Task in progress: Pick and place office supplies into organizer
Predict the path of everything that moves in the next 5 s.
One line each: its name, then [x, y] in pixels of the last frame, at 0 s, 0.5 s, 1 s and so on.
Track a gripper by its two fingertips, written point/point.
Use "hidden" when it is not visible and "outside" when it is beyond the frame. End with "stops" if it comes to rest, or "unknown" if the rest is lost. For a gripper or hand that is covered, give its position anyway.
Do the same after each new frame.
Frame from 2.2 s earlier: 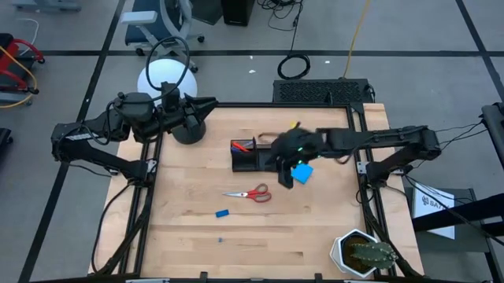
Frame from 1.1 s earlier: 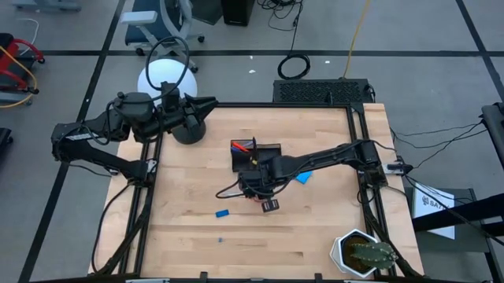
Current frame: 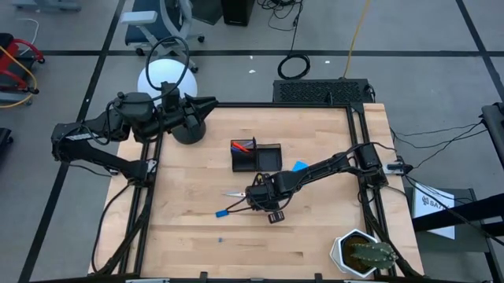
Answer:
red-handled scissors: [252, 193] [252, 194] [251, 191] [248, 182] [246, 163] [242, 138] [241, 124] [248, 113] [255, 102] [255, 106] [255, 113]
robot's left gripper: [215, 98]/[218, 101] [215, 98]/[218, 101] [215, 98]/[218, 101] [215, 98]/[218, 101] [215, 98]/[218, 101] [216, 99]/[218, 101] [220, 107]/[221, 111] [220, 109]/[219, 119] [222, 117]/[215, 129] [239, 126]/[228, 137] [249, 129]/[238, 139]
robot's right gripper: [264, 205]/[263, 200] [268, 206]/[267, 202] [265, 205]/[265, 204] [262, 197]/[262, 196] [258, 179]/[258, 178] [250, 159]/[251, 158] [238, 143]/[238, 142] [243, 125]/[243, 124] [257, 129]/[256, 128] [274, 148]/[273, 147] [274, 150]/[273, 149]

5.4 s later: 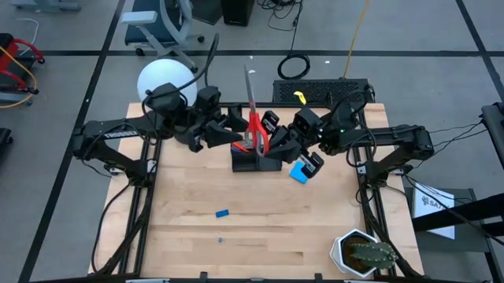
red-handled scissors: [254, 119] [250, 119] [248, 115] [244, 112] [229, 110] [224, 114] [225, 119] [230, 121] [238, 123] [246, 125] [253, 126]
robot's left gripper: [254, 129]/[242, 138] [255, 131]/[242, 139] [248, 134]/[247, 135] [246, 130]/[244, 131] [230, 127]/[229, 128] [216, 123]/[216, 125] [219, 133]/[219, 134] [215, 140]/[214, 139] [228, 137]/[227, 136] [236, 137]/[236, 137] [247, 136]/[247, 135]
robot's right gripper: [266, 152]/[265, 151] [260, 151]/[259, 150] [258, 144]/[257, 143] [259, 140]/[254, 134] [265, 133]/[261, 126] [260, 125]/[257, 119] [246, 136]/[245, 130] [260, 121]/[263, 113] [259, 123]/[261, 119] [253, 134]/[255, 130] [253, 137]/[255, 133]

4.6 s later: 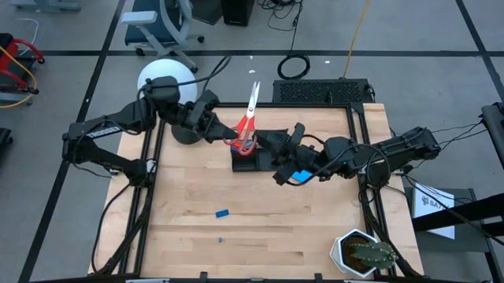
red-handled scissors: [247, 126] [254, 126] [256, 125] [254, 125] [252, 125] [250, 129] [249, 135] [246, 140] [239, 146] [234, 150] [234, 150]
robot's left gripper: [238, 137]/[238, 136] [249, 135]/[249, 135] [250, 132]/[250, 130] [243, 116]/[240, 113] [214, 93]/[210, 96] [204, 99]/[201, 105] [212, 106]/[210, 111] [213, 107]/[211, 113] [214, 108]/[212, 114] [214, 123]/[213, 130] [212, 144]/[210, 153]
robot's right gripper: [253, 135]/[255, 132] [253, 137]/[255, 133] [256, 131]/[256, 129] [258, 127]/[258, 126] [250, 122]/[250, 121] [251, 128]/[252, 127] [252, 127]/[253, 126] [245, 138]/[246, 137] [246, 133]/[249, 127] [257, 121]/[260, 114] [258, 122]/[260, 116]

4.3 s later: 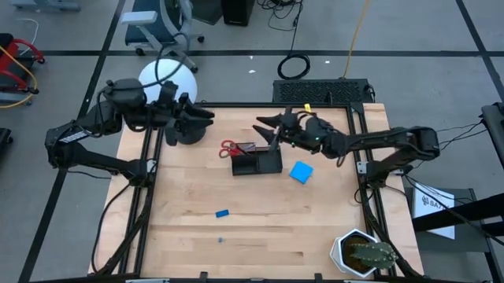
robot's left gripper: [214, 115]/[213, 121] [214, 135]/[211, 143] [210, 156]/[210, 166] [214, 185]/[216, 194] [220, 199]/[222, 209] [221, 210]/[223, 219] [216, 210]/[217, 219] [220, 208]/[221, 216] [222, 205]/[222, 214] [223, 212]/[223, 220] [223, 212]/[224, 220]

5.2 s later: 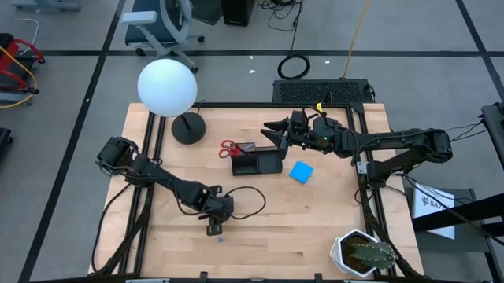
robot's left gripper: [223, 213]/[223, 220] [220, 216]/[220, 220] [218, 215]/[217, 222] [213, 214]/[212, 219] [213, 214]/[213, 219] [214, 214]/[213, 219] [218, 215]/[218, 218] [218, 214]/[218, 216] [219, 213]/[219, 214] [218, 213]/[218, 218] [216, 212]/[217, 219]

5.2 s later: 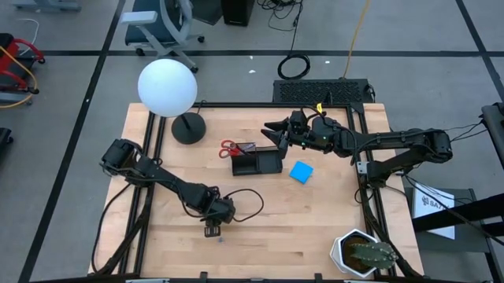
robot's left gripper: [218, 213]/[219, 220] [220, 211]/[220, 219] [225, 209]/[226, 217] [223, 210]/[224, 218] [223, 213]/[223, 215] [225, 212]/[225, 215] [229, 211]/[229, 214] [232, 206]/[232, 209] [240, 187]/[241, 190] [242, 169]/[242, 172] [242, 161]/[243, 164]
robot's right gripper: [261, 129]/[264, 124] [261, 129]/[264, 124] [261, 130]/[264, 124] [261, 130]/[264, 125] [261, 130]/[264, 125] [261, 130]/[264, 125] [261, 130]/[264, 125] [261, 128]/[264, 123] [273, 112]/[276, 107] [280, 111]/[283, 107] [280, 111]/[283, 107]

